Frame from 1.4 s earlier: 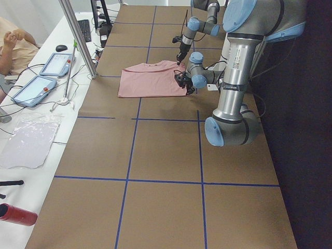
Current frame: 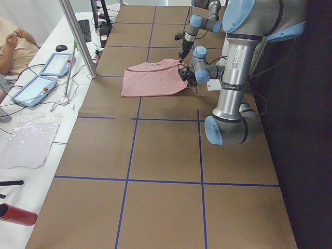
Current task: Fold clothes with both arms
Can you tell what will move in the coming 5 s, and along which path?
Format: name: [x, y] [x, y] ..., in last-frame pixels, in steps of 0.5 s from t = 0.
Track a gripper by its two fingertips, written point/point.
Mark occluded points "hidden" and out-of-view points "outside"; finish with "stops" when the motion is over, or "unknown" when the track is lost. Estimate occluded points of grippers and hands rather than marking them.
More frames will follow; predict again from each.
pink shirt: [156, 79] [155, 78] [153, 78] [152, 78] [150, 78] [149, 78] stops
robot's left gripper: [189, 87]/[189, 87] [186, 72]/[186, 72] [158, 73]/[158, 73] [147, 76]/[147, 76] [142, 81]/[142, 81] [123, 91]/[123, 87] [120, 96]/[121, 85] [105, 123]/[113, 110] [100, 161]/[111, 145] [127, 177]/[133, 159] [138, 177]/[144, 159]
robot's right gripper: [180, 64]/[180, 63] [180, 53]/[180, 53] [158, 54]/[158, 54] [148, 55]/[148, 55] [143, 58]/[144, 58] [126, 60]/[130, 59] [125, 48]/[131, 46] [131, 19]/[134, 16] [145, 3]/outside [159, 5]/[159, 1] [162, 6]/[161, 2]

